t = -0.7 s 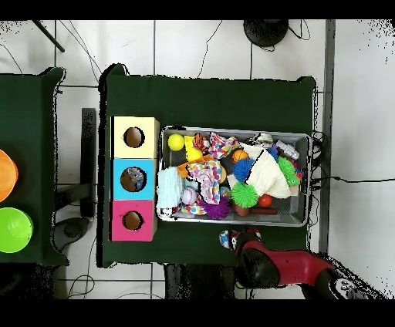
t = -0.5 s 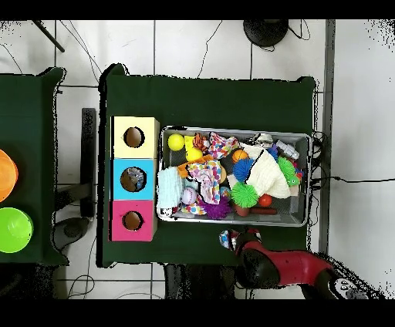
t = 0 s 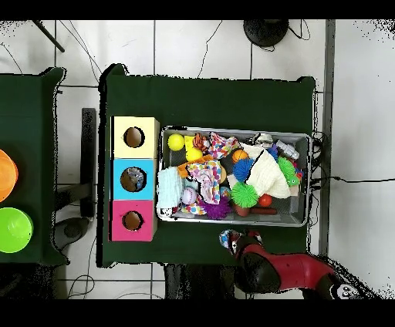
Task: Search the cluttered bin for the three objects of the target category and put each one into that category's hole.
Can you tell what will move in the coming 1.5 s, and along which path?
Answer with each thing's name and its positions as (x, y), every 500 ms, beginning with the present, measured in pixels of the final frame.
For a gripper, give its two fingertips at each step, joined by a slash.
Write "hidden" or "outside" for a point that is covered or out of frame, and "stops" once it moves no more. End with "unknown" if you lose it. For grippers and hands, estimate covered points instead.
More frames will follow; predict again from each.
gripper: (233, 236)/(244, 233) (226, 239)/(237, 235) (221, 238)/(231, 232) (218, 235)/(227, 229)

